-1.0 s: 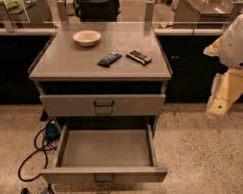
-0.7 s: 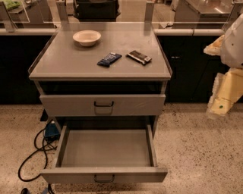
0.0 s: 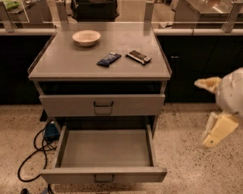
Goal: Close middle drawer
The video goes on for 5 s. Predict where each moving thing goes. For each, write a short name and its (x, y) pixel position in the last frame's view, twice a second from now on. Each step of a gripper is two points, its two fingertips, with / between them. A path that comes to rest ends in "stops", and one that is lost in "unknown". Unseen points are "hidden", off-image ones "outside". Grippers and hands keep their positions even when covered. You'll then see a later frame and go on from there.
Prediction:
grey drawer with black handle: (105, 153) (105, 153) (105, 153) (105, 153) (105, 153) (105, 153) (105, 153) (106, 144) (107, 135) (107, 128) (107, 121)
robot gripper: (195, 83)/(203, 147) (180, 110)/(189, 165) (165, 136)/(175, 182) (156, 159)/(166, 192) (157, 174)/(166, 192) (157, 182)/(165, 192) (151, 178)/(159, 192) (151, 167)/(157, 192) (150, 153)/(153, 187) (144, 144)/(146, 175) (137, 133)/(137, 162)

